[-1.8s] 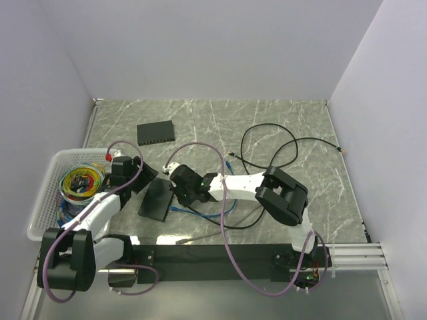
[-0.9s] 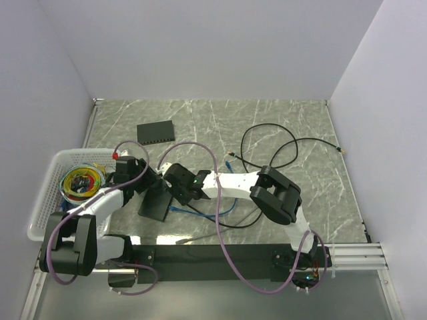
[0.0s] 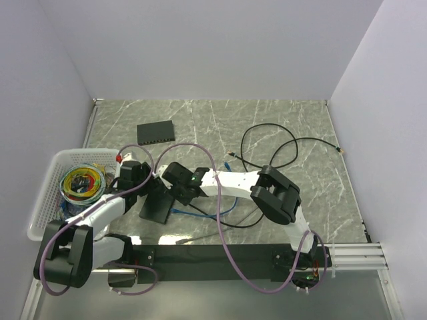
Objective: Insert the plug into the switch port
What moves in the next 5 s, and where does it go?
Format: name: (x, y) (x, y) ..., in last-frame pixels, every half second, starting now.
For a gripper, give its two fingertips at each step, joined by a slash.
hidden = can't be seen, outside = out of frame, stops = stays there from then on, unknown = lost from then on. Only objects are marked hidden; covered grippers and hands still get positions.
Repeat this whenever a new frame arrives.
long black cable: (264, 183) (264, 183) (263, 181) (263, 180) (263, 173) (264, 162) stops
blue ethernet cable: (216, 200) (214, 204) (213, 202) (213, 201) (214, 193) (218, 185) stops
robot's left gripper: (152, 186)/(162, 179) (152, 186)/(162, 179) (149, 186)/(159, 179) (146, 186)/(156, 179) (142, 190)/(152, 183) (146, 188)/(158, 180) (151, 179)/(162, 172) (147, 166)/(158, 159) (135, 164)/(148, 155) (135, 169)/(148, 160) (150, 170)/(160, 164)
robot's right gripper: (182, 201)/(182, 200) (179, 202)/(180, 201) (177, 200)/(177, 199) (173, 199)/(173, 198) (167, 196)/(170, 191) (163, 187)/(170, 176) (174, 190)/(183, 178) (186, 237)/(193, 223) (190, 243)/(196, 230) (190, 235)/(190, 235) (191, 211)/(191, 211)

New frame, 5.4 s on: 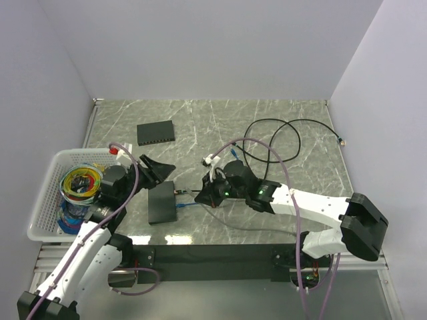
grey ethernet cable: (236, 222) (233, 219) (233, 219) (235, 229) (232, 226) (230, 223) (227, 219) (226, 219) stops
robot's left gripper: (166, 170)/(174, 166) (177, 176)/(184, 172) (179, 176)/(185, 173) (173, 169)/(181, 165) (171, 171)/(178, 168) (172, 172)/(177, 170) (173, 174)/(178, 172) (172, 173)/(178, 170) (171, 173)/(177, 170) (167, 175)/(174, 171) (165, 172)/(173, 168)
robot's right gripper: (195, 199)/(195, 199) (191, 194)/(191, 194) (189, 191)/(189, 191) (191, 210)/(191, 210) (191, 211)/(191, 211) (188, 198)/(188, 198) (187, 191)/(187, 191) (184, 190)/(184, 190) (184, 190)/(184, 190) (183, 191)/(183, 191) (181, 193)/(181, 193)

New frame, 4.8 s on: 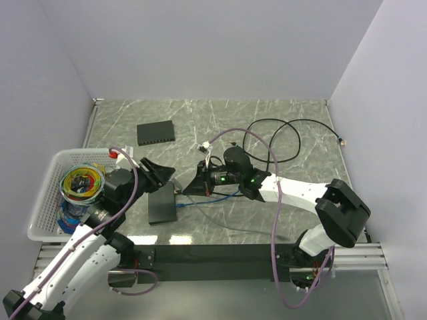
black network switch: (156, 133) (156, 133) (156, 133) (156, 133) (156, 133) (156, 133) (156, 133) (156, 133) (156, 133) (159, 134) (167, 137)
grey ethernet cable: (225, 219) (220, 219) (219, 219) (218, 219) (218, 219) (218, 219) (226, 209) (211, 194) (206, 195) (206, 198) (212, 202)
robot's left gripper: (165, 173)/(173, 168) (165, 171)/(172, 167) (168, 172)/(169, 171) (170, 172)/(171, 171) (170, 171)/(171, 170) (169, 171)/(170, 170) (156, 163)/(171, 154) (131, 144)/(143, 133) (133, 132)/(143, 123) (140, 136)/(150, 128) (156, 155)/(167, 148)
robot's right gripper: (183, 192)/(183, 192) (175, 188)/(175, 188) (173, 187)/(173, 187) (173, 179)/(178, 174) (168, 181)/(170, 178) (167, 181)/(169, 179) (183, 167)/(184, 166) (181, 129)/(183, 129) (183, 138)/(184, 138) (182, 146)/(184, 146) (204, 142)/(206, 142)

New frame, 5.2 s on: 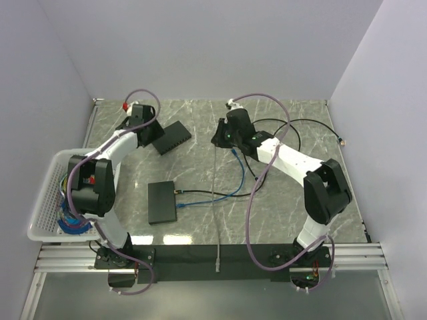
black network switch: (170, 138) (170, 138) (171, 140) (175, 146) (175, 157) (169, 165) stops
grey ethernet cable: (215, 205) (221, 199) (219, 195) (216, 198) (216, 205) (214, 216) (220, 222) (223, 224) (222, 221) stops
robot's left gripper: (151, 141)/(162, 134) (147, 114)/(158, 107) (160, 126)/(170, 120) (168, 142)/(177, 137) (167, 148)/(176, 143) (164, 154)/(173, 150) (161, 157)/(171, 152) (154, 162)/(171, 153) (155, 163)/(170, 156) (157, 164)/(170, 158) (159, 163)/(167, 159)
robot's right gripper: (213, 141)/(215, 141) (211, 138)/(213, 138) (201, 146)/(203, 146) (194, 146)/(196, 146) (190, 160)/(192, 160) (191, 169)/(193, 169) (195, 173)/(197, 172) (191, 179)/(192, 178) (187, 178)/(189, 177) stops

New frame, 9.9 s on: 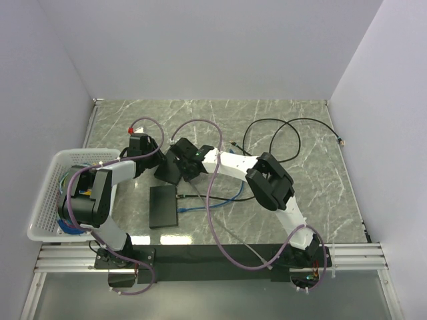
robot's right gripper: (186, 179)/(188, 178) (184, 179)/(186, 178) (184, 179)/(186, 178) (183, 180)/(184, 179) (183, 180)/(185, 179) (182, 180)/(184, 179) (181, 179)/(188, 173) (186, 182)/(200, 172) (186, 184)/(195, 178) (187, 189)/(188, 188) (186, 186)/(187, 186)

